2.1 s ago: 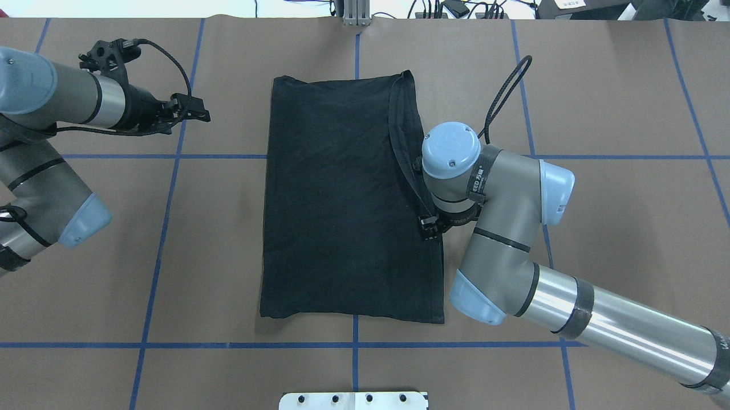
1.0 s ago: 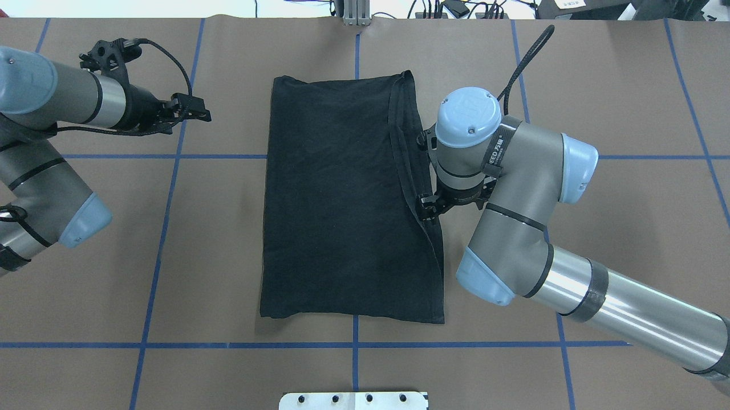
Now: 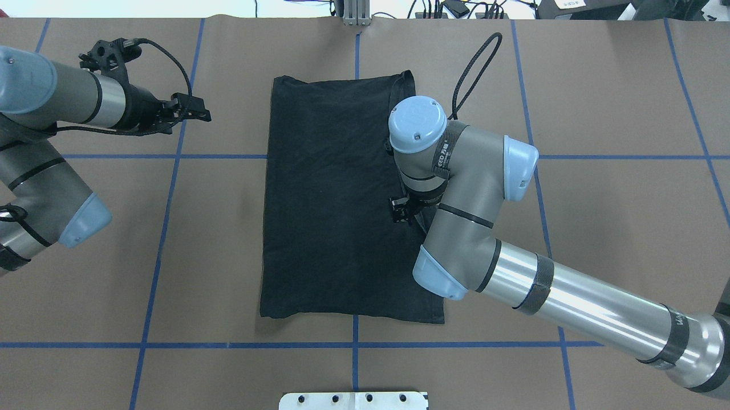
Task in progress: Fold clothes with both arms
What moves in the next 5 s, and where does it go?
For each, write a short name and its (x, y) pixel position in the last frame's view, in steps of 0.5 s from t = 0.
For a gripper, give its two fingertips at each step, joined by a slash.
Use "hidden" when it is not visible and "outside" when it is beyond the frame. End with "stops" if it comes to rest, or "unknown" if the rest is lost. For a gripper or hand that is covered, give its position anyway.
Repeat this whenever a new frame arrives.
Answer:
robot's right gripper: (411, 222)/(450, 207) (413, 224)/(452, 210) (415, 222)/(454, 207) (437, 210)/(475, 196) (457, 200)/(497, 187) (430, 195)/(470, 180) (399, 189)/(437, 174) (400, 193)/(437, 178) (407, 191)/(444, 176) (427, 184)/(464, 170) (448, 173)/(486, 161)

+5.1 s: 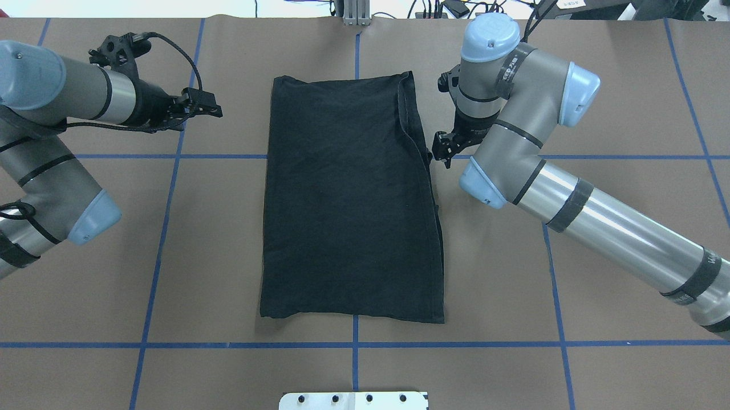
robot's left gripper: (184, 125)/(220, 113) (187, 122)/(223, 110) (186, 116)/(222, 104) (185, 109)/(221, 97) (185, 107)/(221, 95) (184, 106)/(220, 94) (185, 106)/(222, 94) (187, 108)/(225, 95) (191, 116)/(229, 103) (228, 194)/(265, 177) (252, 271)/(287, 251)
robot's right gripper: (447, 166)/(486, 156) (426, 163)/(466, 152) (413, 168)/(450, 156) (406, 164)/(443, 152) (403, 155)/(438, 142) (400, 145)/(435, 132) (413, 141)/(448, 127) (427, 130)/(461, 117) (421, 121)/(458, 112) (437, 122)/(477, 121) (451, 140)/(493, 146)

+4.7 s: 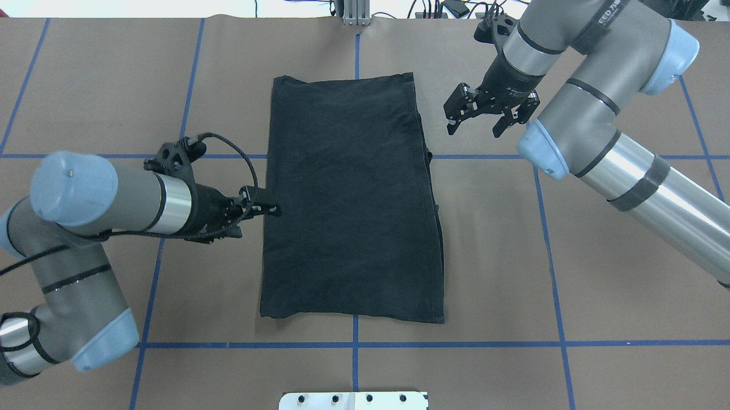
robot's left gripper: (241, 229)/(278, 210) (254, 291)/(289, 272) (251, 309)/(288, 291) (254, 316)/(290, 299) (260, 321)/(294, 306) (260, 321)/(292, 307) (262, 320)/(290, 308) (276, 313)/(279, 312) (280, 309)/(281, 308) stops
robot's right gripper: (449, 132)/(490, 134) (449, 142)/(492, 148) (448, 143)/(490, 149) (447, 142)/(489, 148) (447, 142)/(490, 148) (447, 142)/(490, 148) (448, 142)/(490, 148) (451, 144)/(494, 150) (448, 173)/(490, 178) (413, 221)/(458, 230) (401, 257)/(445, 265)

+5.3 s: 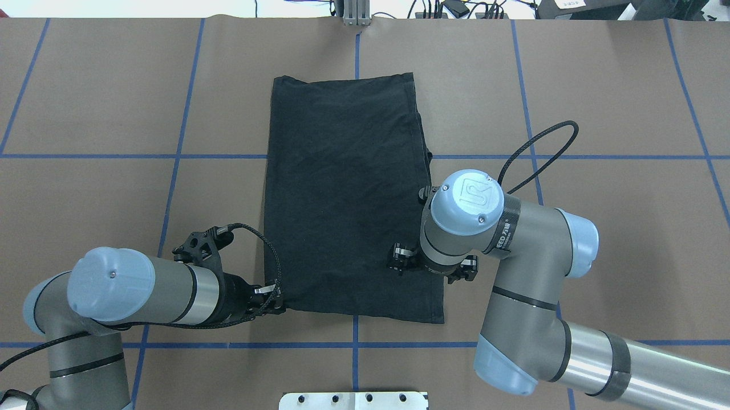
robot's right gripper: (402, 272)/(447, 279) (403, 291)/(447, 296) (401, 297)/(445, 301) (402, 296)/(446, 300) (407, 296)/(450, 301) (407, 298)/(448, 302) (407, 301)/(447, 305) (407, 303)/(446, 307) (407, 305)/(446, 308) (409, 306)/(442, 309) (416, 307)/(432, 309)

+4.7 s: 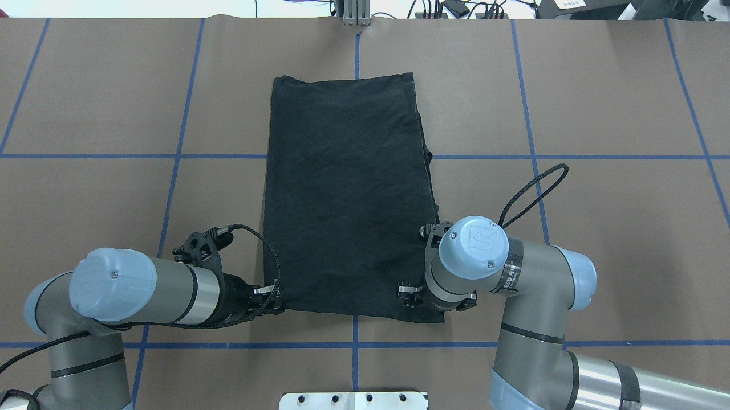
black shirt: (349, 203) (349, 203) (349, 203) (350, 213) (360, 239) (360, 250) (355, 244) (355, 224) (356, 206) (354, 196) (352, 192)
robot's left gripper: (280, 307)/(281, 307) (279, 307)/(281, 307) (280, 307)/(281, 306) (278, 313)/(280, 312) (274, 334)/(275, 334) (275, 370)/(276, 370) (280, 336)/(282, 336) (281, 263)/(282, 262) (272, 198)/(273, 197) (268, 164)/(269, 163) (268, 153)/(270, 152)
robot's right gripper: (410, 306)/(440, 309) (419, 307)/(426, 308) (415, 302)/(416, 302) (423, 327)/(425, 328) (439, 360)/(441, 360) (449, 359)/(450, 359) (452, 309)/(454, 309) (440, 249)/(441, 249) (437, 184)/(438, 185) (429, 147)/(430, 148) (425, 137)/(427, 137)

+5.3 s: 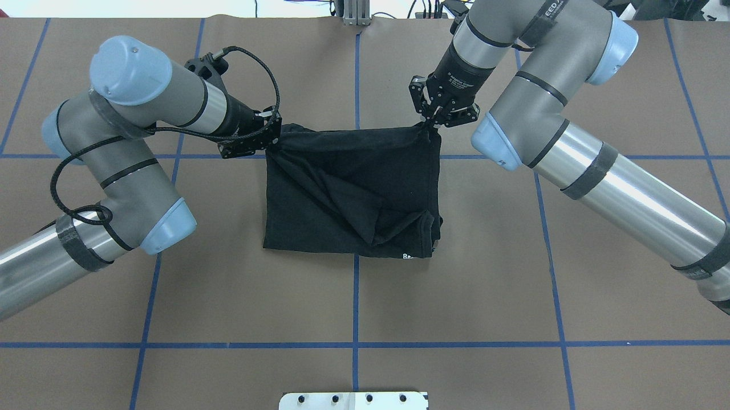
robot's left gripper: (277, 148)/(278, 147) (282, 144)/(283, 143) (271, 138)/(272, 137) (276, 134)/(277, 134) (285, 129)/(287, 128) (262, 121)/(286, 103) (244, 108)/(277, 83) (235, 104)/(269, 81) stops
robot's right gripper: (423, 132)/(424, 133) (420, 138)/(421, 138) (427, 142)/(428, 142) (430, 139)/(431, 139) (428, 135)/(429, 135) (422, 118)/(445, 129) (391, 125)/(430, 140) (361, 145)/(402, 148) (357, 161)/(393, 158) (358, 169)/(387, 165) (357, 182)/(380, 178)

